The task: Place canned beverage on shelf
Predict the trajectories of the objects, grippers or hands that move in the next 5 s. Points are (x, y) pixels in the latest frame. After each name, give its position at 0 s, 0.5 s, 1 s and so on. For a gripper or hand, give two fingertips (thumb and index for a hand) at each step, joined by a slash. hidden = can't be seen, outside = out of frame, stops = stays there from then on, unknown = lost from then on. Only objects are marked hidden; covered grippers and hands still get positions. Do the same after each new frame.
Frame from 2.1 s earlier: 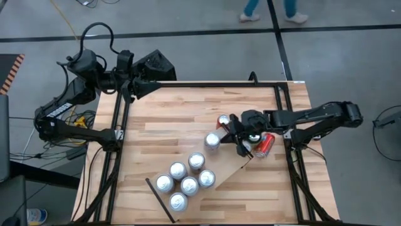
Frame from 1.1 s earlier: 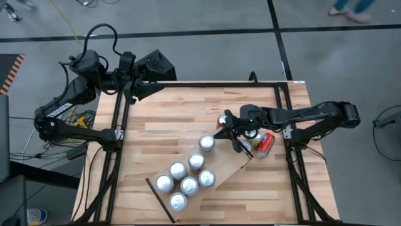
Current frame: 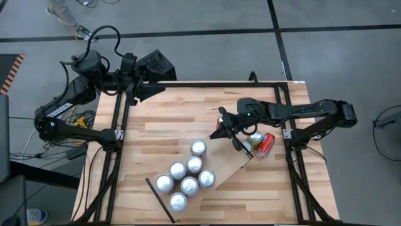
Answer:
silver can: (199, 149) (198, 149) (197, 149) (197, 149) (192, 150) (192, 150) (189, 151) stops
robot's right gripper: (210, 137)/(210, 137) (207, 144)/(207, 144) (205, 141)/(205, 141) (206, 142)/(206, 142) (202, 144)/(202, 144) (199, 141)/(199, 141) (197, 144)/(197, 144) (195, 141)/(195, 141) (196, 142)/(196, 142) (209, 116)/(209, 116) (229, 120)/(230, 109)

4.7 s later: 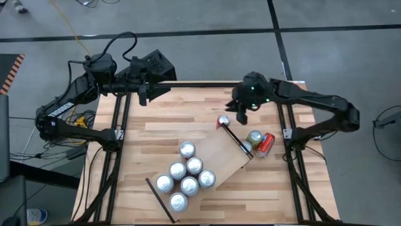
red can: (222, 124) (222, 124) (222, 124) (222, 124) (222, 123) (225, 117) (226, 114) (228, 112) (237, 140) (240, 154) (233, 163)
robot's right gripper: (224, 110)/(224, 107) (228, 122)/(228, 109) (226, 124)/(223, 111) (222, 128)/(218, 116) (224, 130)/(220, 119) (226, 123)/(224, 114) (229, 97)/(228, 86) (229, 107)/(225, 94) (243, 145)/(234, 134) (247, 159)/(236, 151) (242, 167)/(230, 161)

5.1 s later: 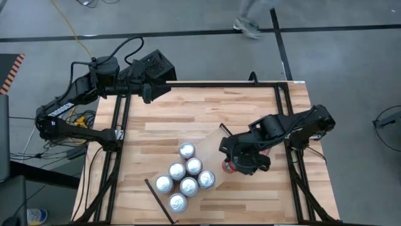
robot's right gripper: (241, 168)/(229, 162) (239, 167)/(227, 162) (237, 168)/(222, 161) (234, 167)/(220, 158) (233, 169)/(220, 160) (232, 170)/(219, 161) (232, 169)/(219, 159) (233, 170)/(218, 157) (241, 160)/(235, 141) (235, 164)/(237, 145) (226, 166)/(229, 147)

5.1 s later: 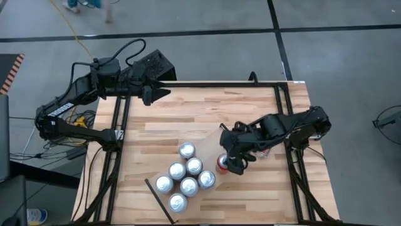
robot's right gripper: (224, 164)/(228, 145) (221, 167)/(224, 147) (222, 169)/(224, 150) (223, 165)/(225, 152) (228, 165)/(225, 154) (231, 170)/(223, 160) (232, 174)/(222, 166) (234, 173)/(218, 164) (232, 172)/(216, 161) (234, 173)/(220, 160) (235, 171)/(224, 154)

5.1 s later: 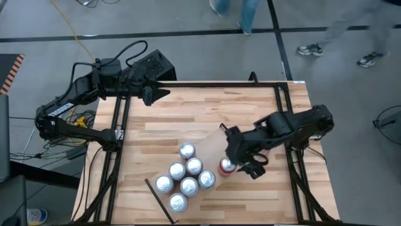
human hand: outside outside outside outside (100, 13)/(98, 15) (104, 35)/(101, 38) outside outside outside outside (65, 8)/(63, 11)
robot's right gripper: (236, 170)/(226, 152) (253, 147)/(254, 131) (242, 166)/(243, 158) (236, 163)/(237, 161) (228, 159)/(228, 158) (234, 168)/(234, 168) (232, 177)/(232, 177) (229, 182)/(229, 182) (229, 175)/(229, 175) (237, 165)/(237, 165) (263, 139)/(264, 137)

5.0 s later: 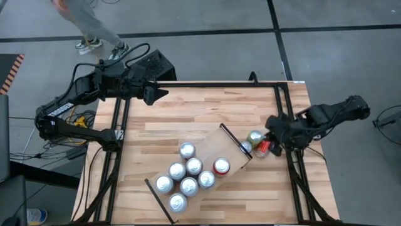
green can: (253, 139) (253, 139) (253, 139) (251, 135) (244, 125) stops
red can: (264, 145) (264, 145) (264, 145) hidden (264, 145) (264, 145) (264, 145) (264, 145) (263, 145) (264, 145) (263, 131)
human hand: (65, 8)/(63, 11) (72, 16)/(71, 20) (74, 29)/(75, 34) (65, 30)/(67, 35) (51, 18)/(53, 22) (53, 12)/(55, 17) (53, 12)/(55, 16) (52, 11)/(55, 15) (31, 8)/(33, 11) (31, 15)/(32, 22) (26, 52)/(23, 60)
robot's right gripper: (263, 139)/(264, 137) (270, 142)/(275, 131) (270, 148)/(271, 136) (258, 140)/(264, 129) (256, 127)/(265, 119) (265, 136)/(278, 134) (264, 138)/(277, 141) (263, 138)/(275, 141) (258, 142)/(270, 145) (259, 141)/(268, 143) (260, 126)/(268, 128)

